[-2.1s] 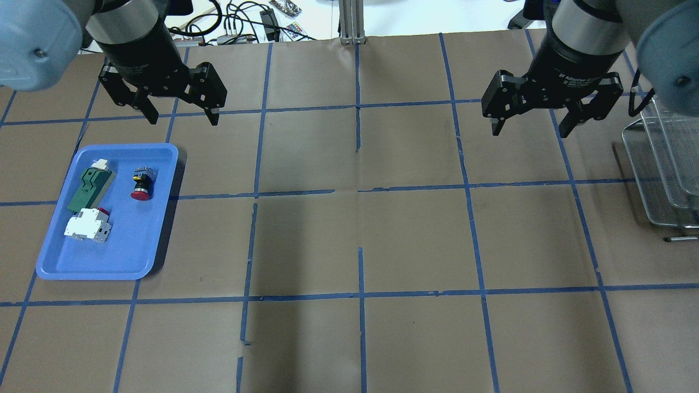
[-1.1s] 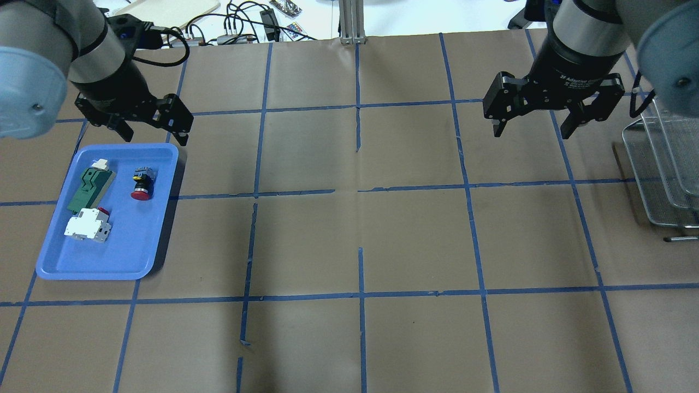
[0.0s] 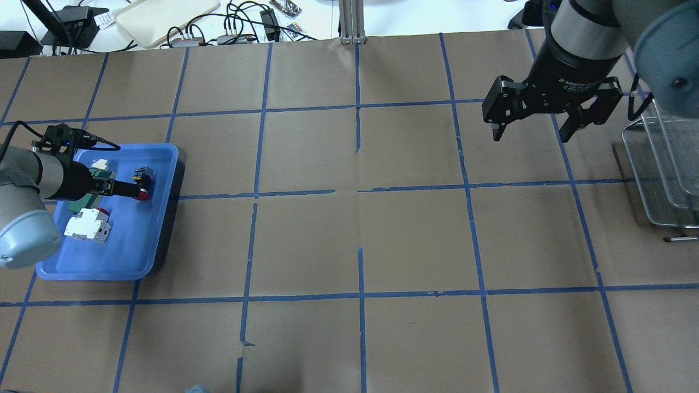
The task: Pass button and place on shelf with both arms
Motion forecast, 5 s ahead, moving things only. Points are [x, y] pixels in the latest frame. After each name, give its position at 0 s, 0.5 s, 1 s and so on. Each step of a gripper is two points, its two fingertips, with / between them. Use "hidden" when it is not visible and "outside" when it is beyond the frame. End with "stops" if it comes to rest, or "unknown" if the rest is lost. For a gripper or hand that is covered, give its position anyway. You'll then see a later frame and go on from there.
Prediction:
red-capped push button: [141, 183] [141, 183] [141, 183] [141, 183] [141, 183] [141, 183] [141, 183] [141, 183] [140, 183] [139, 164] [160, 128]
robot's left gripper: [104, 188]/[139, 192] [116, 192]/[150, 198] [125, 197]/[155, 201] [127, 199]/[156, 200] [128, 198]/[157, 199] [131, 197]/[161, 199] [133, 197]/[161, 199] [133, 194]/[157, 197] [137, 193]/[153, 195] [133, 173]/[148, 176] [156, 137]/[168, 142]
robot's right gripper: [500, 136]/[561, 138] [500, 135]/[562, 137] [503, 126]/[564, 139] [483, 101]/[532, 135] [464, 87]/[502, 130] [464, 89]/[502, 133] [463, 92]/[501, 135] [462, 96]/[500, 139] [460, 107]/[498, 150] stops

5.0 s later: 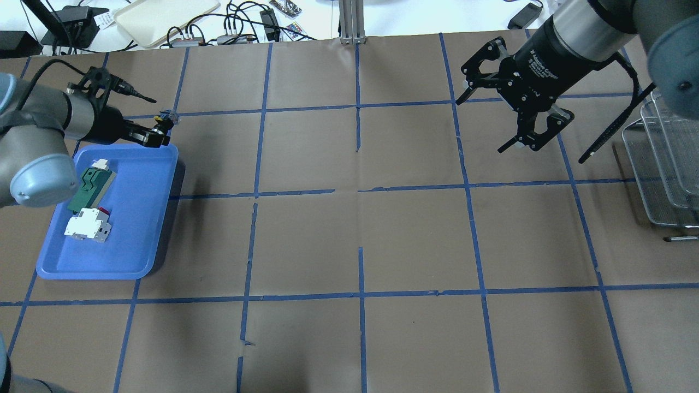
red-capped push button: [161, 128] [221, 94] [279, 88] [326, 88] [362, 87] [379, 86] [382, 83] stops
robot's left gripper: [156, 136]/[169, 142] [207, 95]/[216, 107] [269, 92]/[274, 108] [313, 91]/[315, 110] [355, 91]/[355, 114] [364, 89]/[365, 112] [367, 86]/[367, 109] stops
robot's right gripper: [463, 105]/[501, 148] [468, 102]/[504, 146] [468, 93]/[500, 141] [454, 74]/[478, 129] [436, 54]/[451, 114] [428, 39]/[434, 98] [420, 38]/[420, 89] [415, 47]/[414, 96] [411, 67]/[410, 119] [398, 67]/[397, 120] [395, 68]/[394, 120]

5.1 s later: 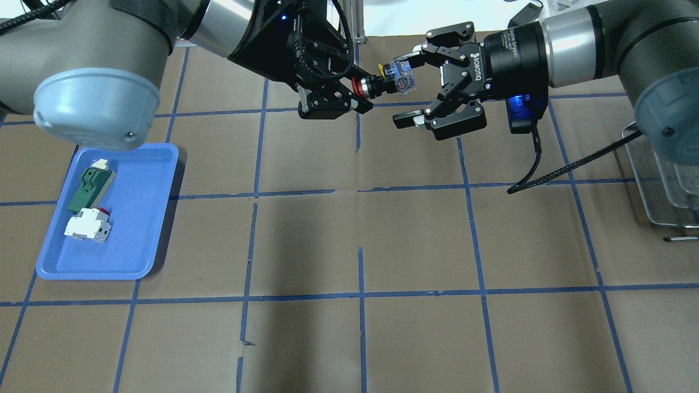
red-capped push button: [384, 82] [384, 84] [384, 84] [382, 82] [381, 80] [392, 80] [426, 87] [488, 105] [589, 122] [664, 128] hidden
robot's left gripper: [368, 83]/[369, 107] [369, 86]/[369, 110] [369, 85]/[369, 110] [369, 85]/[369, 110] [367, 80]/[369, 113] [361, 65]/[364, 119] [344, 58]/[356, 104] [281, 75]/[306, 110] [208, 104]/[245, 128] [176, 119]/[223, 132] [153, 129]/[206, 132]
robot's right gripper: [394, 69]/[394, 121] [393, 67]/[392, 118] [388, 72]/[387, 112] [381, 76]/[380, 96] [381, 74]/[379, 94] [386, 72]/[385, 92] [429, 73]/[428, 93] [482, 93]/[489, 113] [576, 116]/[595, 129] outside outside

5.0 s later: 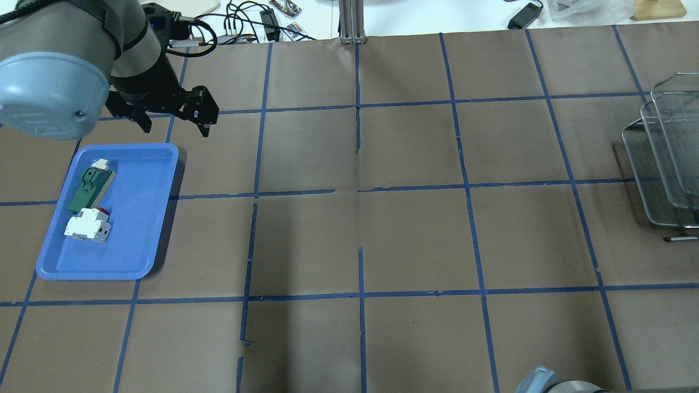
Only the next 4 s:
robot's left gripper: [152, 129]/[205, 132] [137, 132]/[191, 135] [138, 131]/[192, 134] [140, 133]/[194, 136] [140, 135]/[194, 138] [140, 135]/[193, 138] [140, 135]/[194, 138] stops
robot's right gripper: outside outside outside outside outside [584, 147]/[646, 156] [514, 170]/[577, 173] [502, 186]/[565, 190] [493, 169]/[555, 173]

